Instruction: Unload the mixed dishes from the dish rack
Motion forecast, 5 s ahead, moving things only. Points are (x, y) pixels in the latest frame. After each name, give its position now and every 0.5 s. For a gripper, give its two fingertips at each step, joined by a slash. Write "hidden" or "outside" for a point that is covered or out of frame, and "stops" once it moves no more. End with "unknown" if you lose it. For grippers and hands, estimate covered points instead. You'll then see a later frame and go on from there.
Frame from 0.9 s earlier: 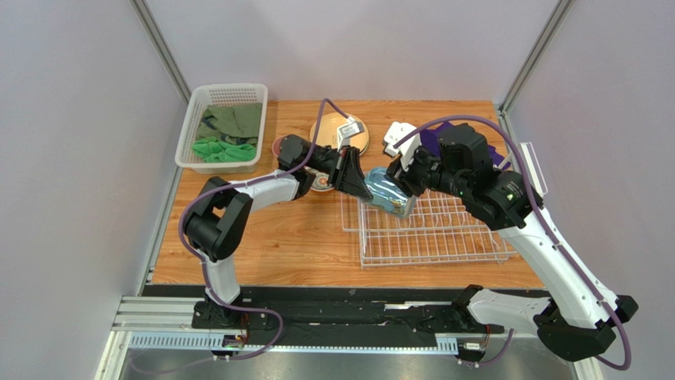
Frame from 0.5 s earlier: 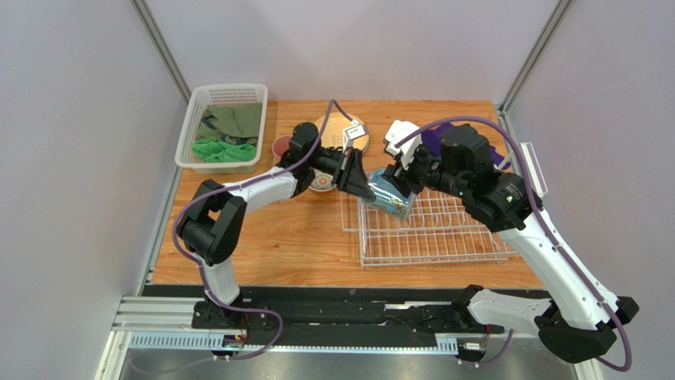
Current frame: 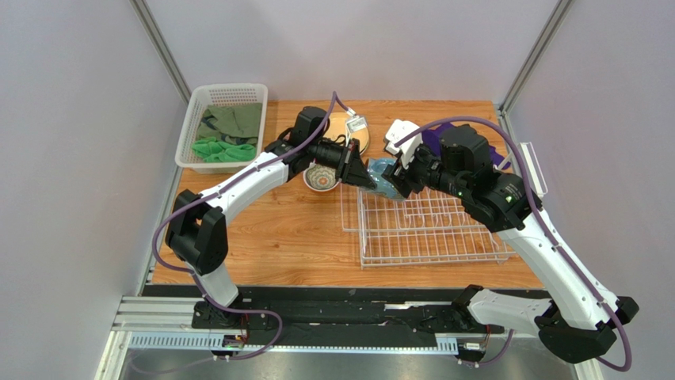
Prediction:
blue mug with yellow interior: (385, 178) (358, 154) (318, 162) (287, 179) (278, 187) stops
robot's left gripper: (376, 185)/(376, 185) (341, 162)/(341, 162) (304, 166)/(304, 166) (276, 185)/(276, 185) (273, 193)/(273, 193) (278, 194)/(278, 194) (277, 195)/(277, 195) (278, 195)/(278, 195) (279, 191)/(283, 196) (277, 170)/(290, 186) (251, 130)/(277, 145)
robot's right gripper: (383, 175)/(395, 155) (389, 171)/(403, 151) (389, 171)/(403, 151) (386, 173)/(400, 153) (382, 179)/(401, 151) (382, 181)/(405, 149) (385, 178)/(409, 147) (385, 178)/(409, 148) (385, 178)/(410, 148) (392, 170)/(421, 143) (424, 134)/(462, 121)

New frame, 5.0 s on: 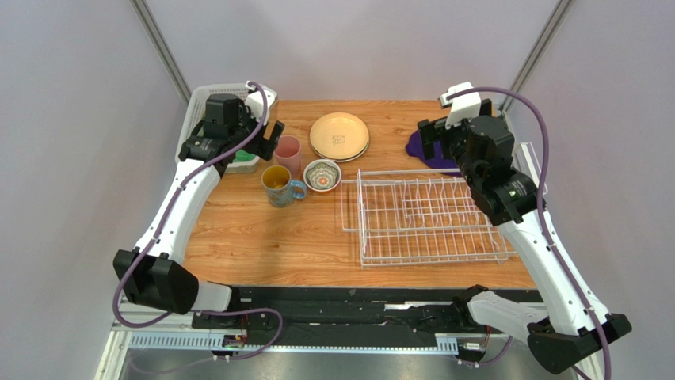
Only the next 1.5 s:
robot's left gripper: (249, 129)/(275, 144) (233, 111)/(263, 118) stops
robot's right gripper: (426, 132)/(465, 120) (434, 113)/(473, 109) (434, 117)/(472, 115) (436, 120)/(474, 118)

